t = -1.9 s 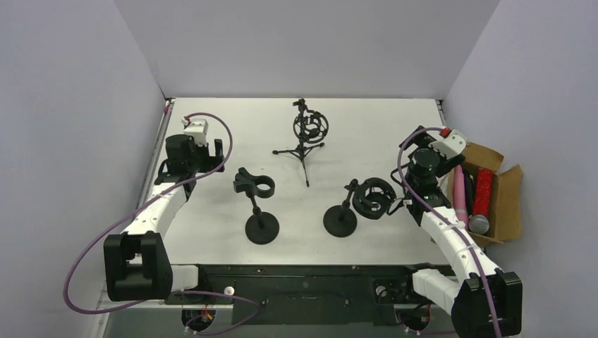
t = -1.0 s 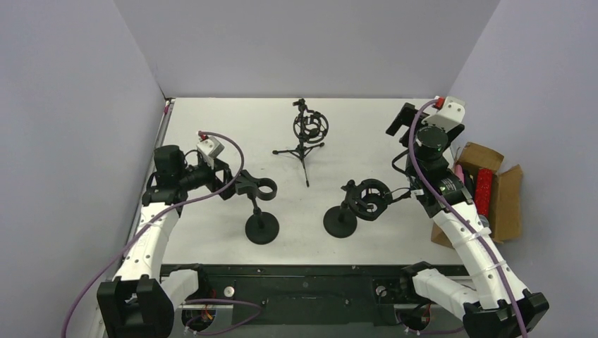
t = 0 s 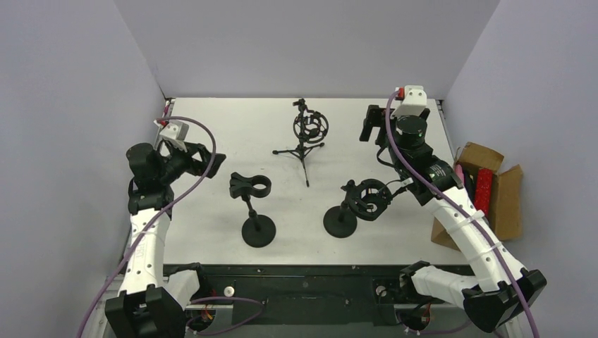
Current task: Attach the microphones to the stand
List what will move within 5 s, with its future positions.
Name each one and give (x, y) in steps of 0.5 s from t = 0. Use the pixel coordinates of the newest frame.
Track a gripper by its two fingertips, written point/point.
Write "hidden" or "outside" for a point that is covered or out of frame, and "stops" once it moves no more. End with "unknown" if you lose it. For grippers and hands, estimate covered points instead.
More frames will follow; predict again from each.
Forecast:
black round-base stand with clip holder: (255, 210) (255, 210) (255, 210) (255, 210) (255, 204) (257, 190) (242, 135) (242, 123) (246, 121) (248, 116) (249, 112)
black tripod stand with shock mount: (305, 137) (305, 137) (305, 137) (305, 137) (305, 137) (305, 137) (305, 137) (305, 137) (311, 128) (319, 116) (324, 107)
left gripper: (202, 146)/(221, 162) (212, 176)/(228, 201) (226, 192)/(238, 222) (232, 187)/(244, 219) (245, 178)/(249, 197) (251, 166)/(253, 179) (240, 115)/(241, 128) (239, 104)/(240, 116) (242, 103)/(243, 115) (246, 99)/(246, 110) (247, 94)/(252, 107)
right gripper: (363, 140)/(412, 143) (358, 136)/(409, 139) (356, 135)/(406, 137) (355, 134)/(405, 137) (352, 131)/(401, 134) (339, 123)/(382, 126) (313, 113)/(344, 114) (300, 111)/(315, 112) (305, 104)/(314, 105) (314, 94)/(322, 95) (320, 86)/(329, 87)

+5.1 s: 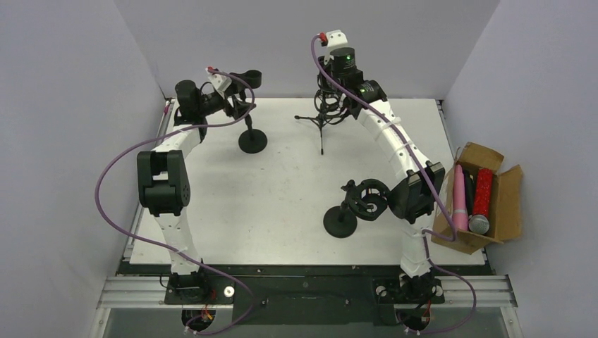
black round-base stand with shock mount: (357, 207) (357, 207) (357, 207) (357, 207) (357, 207) (358, 207) (358, 198) (365, 162) (370, 139) (370, 128) (371, 126)
left gripper: (247, 92)/(255, 107) (236, 106)/(245, 125) (231, 121)/(239, 144) (229, 138)/(238, 164) (231, 143)/(239, 168) (232, 147)/(240, 171) (233, 148)/(241, 172) stops
right gripper: (320, 86)/(329, 87) (320, 85)/(341, 87) (328, 112)/(357, 113) (343, 162)/(371, 161) (341, 183)/(362, 179) (346, 197)/(356, 193) (348, 185)/(358, 182) (355, 150)/(365, 148) (362, 118)/(371, 117) (365, 106)/(376, 106) (362, 101)/(396, 101)

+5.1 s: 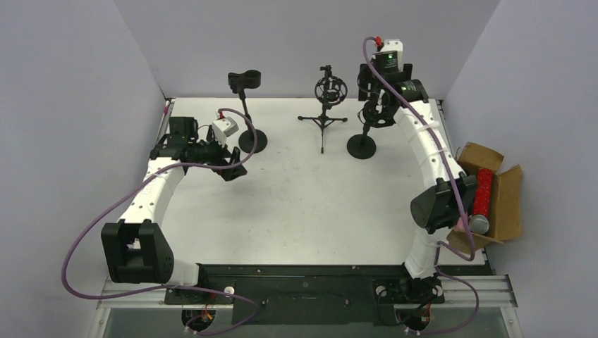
open cardboard box: (477, 197) (477, 197) (477, 197) (456, 195) (416, 193) (355, 196) (307, 194) (301, 194) (301, 194) (299, 194) (290, 194)
red glitter microphone: (482, 201) (482, 201) (482, 201) (459, 199) (417, 196) (359, 196) (310, 194) (305, 194) (305, 194) (302, 193) (293, 193)
pink microphone: (460, 199) hidden hidden hidden hidden (343, 201) (292, 198) (286, 198) (286, 198) (284, 198) (275, 197)
left gripper: (237, 148)/(246, 173) (236, 142)/(245, 167) (233, 133)/(243, 158) (232, 131)/(243, 156) (232, 131)/(244, 157) (232, 137)/(244, 162) (230, 141)/(240, 166) (236, 128)/(247, 155) (278, 121)/(284, 147) (279, 142)/(281, 154) (270, 144)/(272, 153)
right gripper: (362, 100)/(402, 100) (412, 134)/(447, 140) (436, 186)/(448, 189) (416, 189)/(425, 192) (379, 195)/(387, 197) (322, 196)/(331, 196) (270, 194)/(281, 192) (309, 175)/(321, 177) (330, 197)/(340, 198) (330, 195)/(340, 196) (322, 195)/(332, 196)

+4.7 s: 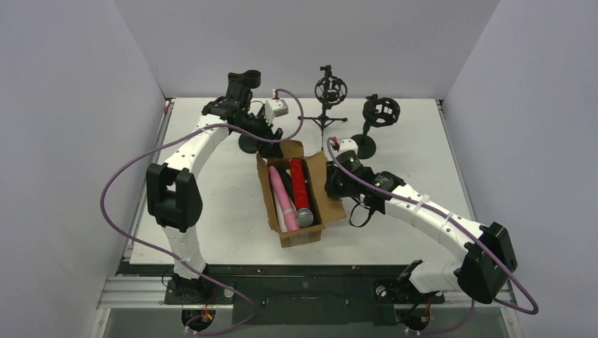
open cardboard box: (298, 194) (282, 193) (271, 194) (270, 195) (269, 195) (270, 194) (271, 193) (271, 193) (271, 193) (270, 191) (267, 190)
red glitter microphone: (301, 193) (285, 192) (273, 191) (272, 194) (271, 195) (273, 194) (294, 169) (325, 183) (313, 190) (303, 190) hidden
pink microphone: (283, 198) (268, 197) (258, 199) stops
black microphone with white band: (293, 196) (278, 195) (268, 196) stops
left gripper: (278, 147)/(279, 156) (263, 142)/(265, 149) (244, 146)/(246, 153) (240, 147)/(242, 154) (237, 148)/(239, 155) (239, 147)/(241, 154) (242, 146)/(244, 153) (242, 146)/(244, 153) (241, 145)/(243, 152) (237, 144)/(239, 151) (233, 144)/(235, 152)
right gripper: (329, 195)/(339, 196) (315, 194)/(325, 195) (291, 184)/(305, 183) (274, 192)/(289, 187) (265, 197)/(279, 191) (267, 196)/(279, 190) (291, 179)/(304, 174) (320, 191)/(333, 189) (311, 192)/(323, 190) (305, 185)/(317, 186) (299, 180)/(315, 182)

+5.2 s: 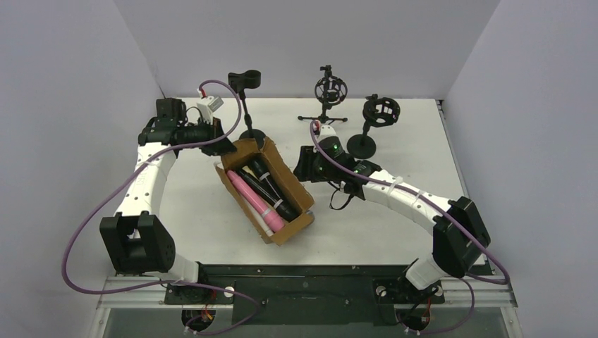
pink microphone: (256, 201) (255, 200) (245, 197) (245, 197) (245, 197) (246, 196) (247, 194) (269, 183) (311, 175) (314, 193) (311, 191)
right gripper: (296, 178)/(315, 180) (317, 198)/(331, 200) (303, 206)/(315, 208) (306, 187)/(321, 188) (259, 201)/(274, 196) (245, 204)/(258, 197) (245, 201)/(258, 194) (265, 192)/(278, 186) (306, 184)/(320, 181) (309, 194)/(322, 193) (304, 188)/(319, 188)

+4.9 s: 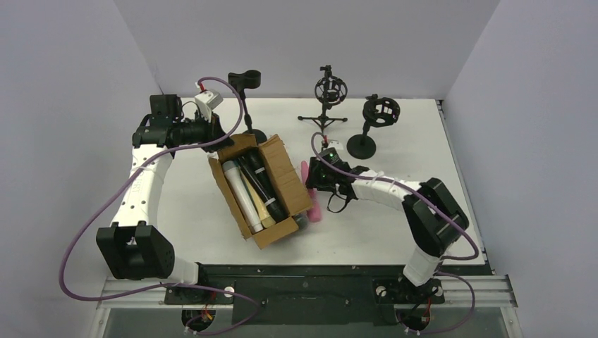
pink microphone: (310, 191) (316, 190) (322, 190) (320, 190) (318, 191) stops
black microphone with white band: (262, 190) (262, 190) (262, 190) (262, 190) (262, 190) (267, 190) (301, 193) (332, 196) stops
right gripper: (307, 188)/(322, 188) (282, 192)/(297, 189) (256, 196)/(272, 190) (258, 197)/(272, 191) (259, 198)/(273, 193) (265, 197)/(277, 191) (297, 197)/(309, 194) (327, 197)/(338, 196) (319, 190)/(335, 189) (276, 180)/(294, 179) (257, 207)/(273, 201)

